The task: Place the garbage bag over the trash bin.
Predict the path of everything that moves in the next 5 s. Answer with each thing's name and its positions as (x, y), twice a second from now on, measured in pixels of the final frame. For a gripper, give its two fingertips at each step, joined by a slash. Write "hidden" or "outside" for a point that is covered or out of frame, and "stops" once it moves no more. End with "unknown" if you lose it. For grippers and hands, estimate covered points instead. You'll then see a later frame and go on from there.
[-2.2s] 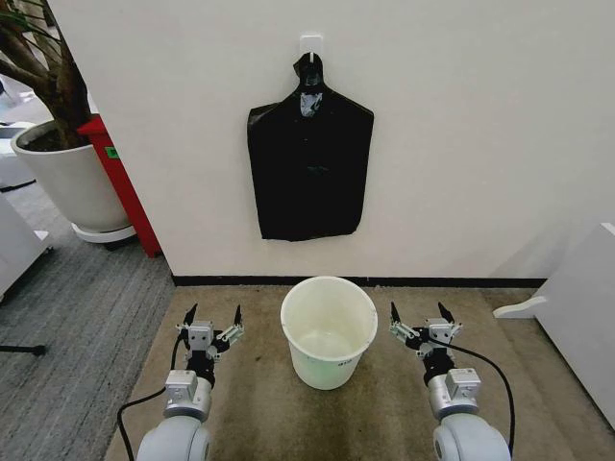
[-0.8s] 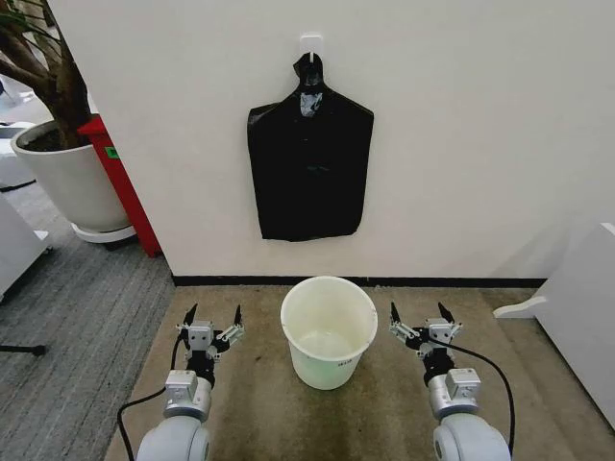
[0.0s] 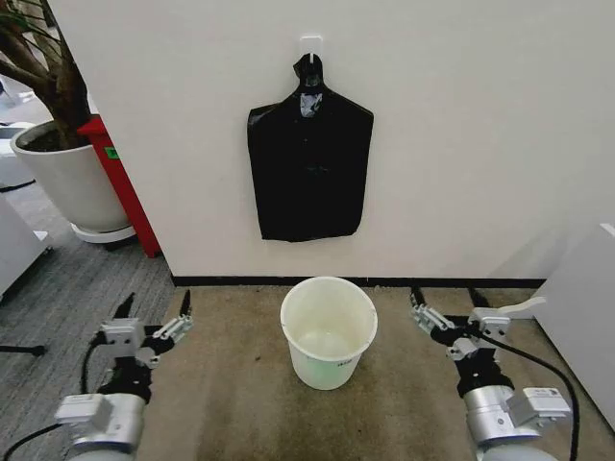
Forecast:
robot's left gripper: (135, 296)/(186, 293) (114, 296)/(170, 293) (126, 311)/(179, 309) (127, 312)/(180, 310) (123, 317)/(177, 315) (125, 307)/(179, 306) (123, 308)/(177, 307) (117, 313)/(172, 310) (116, 313)/(171, 310) (115, 313)/(170, 310) (109, 312)/(166, 309)
robot's right gripper: (465, 284)/(416, 280) (453, 289)/(407, 286) (416, 250)/(389, 234) (360, 201)/(348, 176) (315, 130)/(306, 91) (308, 110)/(301, 69) (309, 108)/(302, 78) (316, 105)/(311, 78) (309, 94)/(308, 88) (310, 97)/(310, 97) (305, 137)/(305, 137)

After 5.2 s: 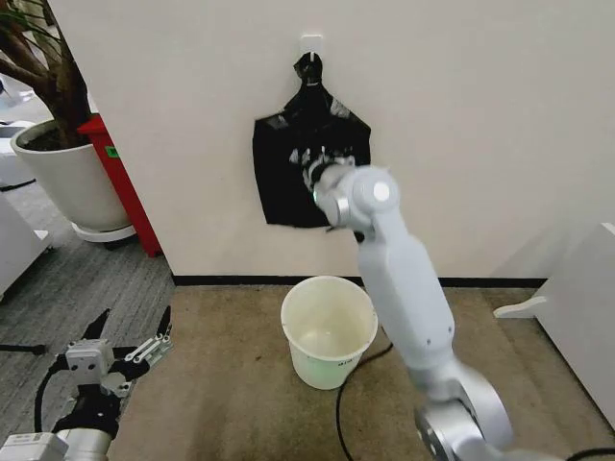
robot's left gripper: (109, 312)/(166, 309) (113, 311)/(170, 309) (114, 308)/(171, 306) (114, 303)/(171, 301) (114, 293)/(171, 293) (118, 279)/(173, 280) (135, 212)/(189, 221) (142, 195)/(195, 206) (150, 160)/(201, 175) (140, 133)/(191, 151) (141, 135)/(193, 154)
robot's right gripper: (301, 163)/(301, 163) (306, 213)/(306, 213) (312, 240)/(312, 240) (308, 203)/(308, 203) (300, 209)/(300, 209) (291, 214)/(291, 214) (290, 214)/(290, 214) (291, 216)/(291, 216) (287, 214)/(287, 214) stops

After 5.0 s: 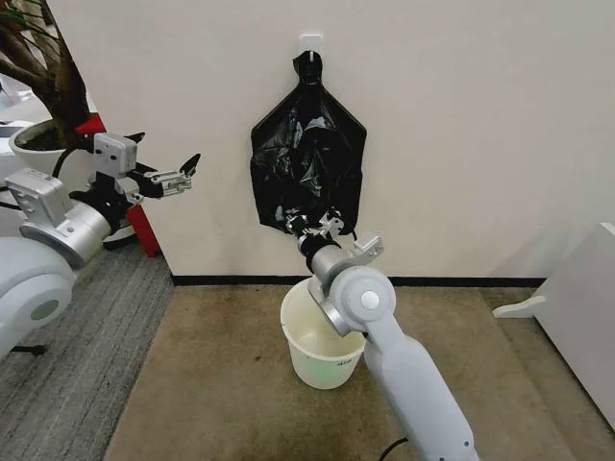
robot's left gripper: (141, 135)/(193, 154) (138, 133)/(190, 152) (137, 132)/(189, 151) (144, 141)/(194, 160) (154, 156)/(202, 174) (154, 156)/(203, 175) (160, 162)/(208, 179) (157, 160)/(205, 178) (160, 163)/(207, 180) (166, 173)/(213, 190) (174, 183)/(220, 201)
robot's right gripper: (285, 213)/(285, 213) (289, 220)/(283, 215) (291, 236)/(274, 218) (312, 229)/(284, 211) (351, 169)/(306, 181) (350, 175)/(308, 189) (363, 159)/(323, 174) (362, 178)/(324, 191) (371, 158)/(333, 171) (361, 158)/(338, 163) (344, 157)/(341, 157)

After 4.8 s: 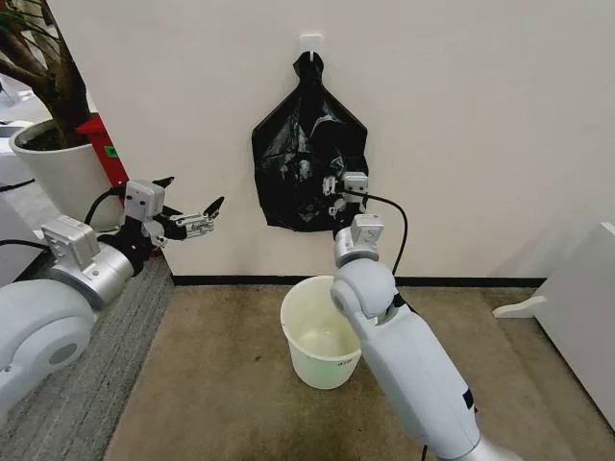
robot's left gripper: (171, 179)/(217, 197) (173, 182)/(219, 200) (168, 155)/(212, 174) (212, 135)/(252, 149) (264, 142)/(300, 162) (282, 151)/(313, 177) (287, 153)/(317, 179) (269, 144)/(301, 170) (218, 127)/(258, 148) (221, 129)/(263, 149) (250, 145)/(287, 168)
robot's right gripper: (343, 164)/(331, 164) (334, 157)/(334, 157) (330, 148)/(330, 148) (328, 147)/(328, 147) (339, 145)/(338, 145) (338, 146)/(338, 145) (339, 148)/(339, 148) (351, 148)/(351, 148) (360, 158)/(360, 158) (351, 158)/(351, 158) (346, 157)/(346, 157)

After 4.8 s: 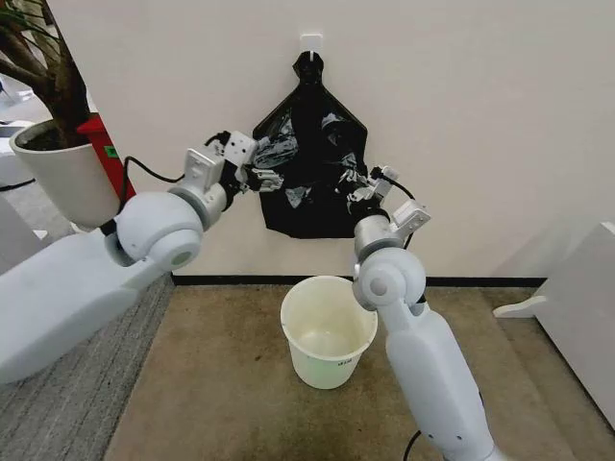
black garbage bag: (310, 168) (311, 170) (313, 171) (316, 170) (314, 176) (305, 193) (305, 214) (318, 239) (327, 262) (321, 277) (314, 291)
robot's left gripper: (242, 141)/(282, 163) (262, 145)/(297, 168) (257, 146)/(291, 169) (255, 146)/(281, 160) (266, 137)/(273, 138) (255, 146)/(256, 146) (236, 192)/(237, 192) (275, 214)/(276, 214) (275, 275)/(275, 275) (270, 305)/(270, 305) (262, 268)/(262, 268)
robot's right gripper: (346, 158)/(346, 158) (348, 157)/(348, 157) (357, 160)/(357, 160) (363, 159)/(363, 159) (366, 158)/(366, 158) (361, 160)/(361, 160) (363, 192)/(363, 192) (382, 177)/(382, 177) (363, 230)/(363, 230) (355, 249)/(355, 249) (337, 246)/(337, 246)

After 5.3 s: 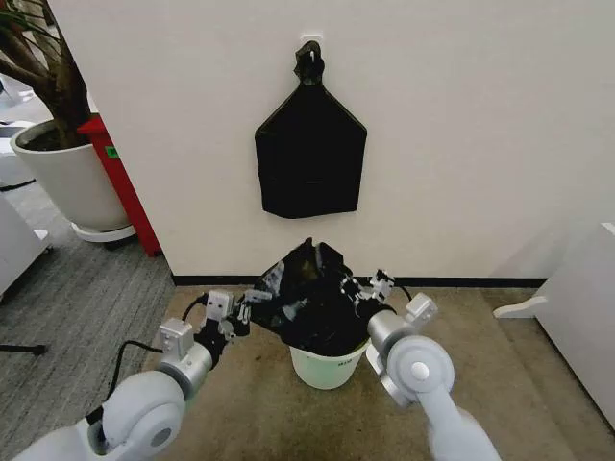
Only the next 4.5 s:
black garbage bag: (310, 300) (311, 294) (315, 301) (319, 316) (322, 330) (323, 332) (325, 335) (324, 336) (322, 341) (323, 344)
robot's left gripper: (254, 294)/(254, 294) (249, 268)/(250, 268) (251, 305)/(252, 305) (257, 329)/(257, 329) (259, 345)/(259, 345) (273, 344)/(273, 344) (263, 338)/(263, 338) (261, 343)/(268, 343) (238, 345)/(265, 349) (240, 361)/(276, 370)
robot's right gripper: (338, 271)/(338, 271) (338, 250)/(337, 249) (362, 285)/(362, 284) (385, 324)/(385, 324) (391, 357)/(391, 357) (391, 341)/(391, 341) (380, 334)/(380, 334) (386, 345)/(380, 340) (409, 355)/(383, 341) (410, 357)/(375, 341)

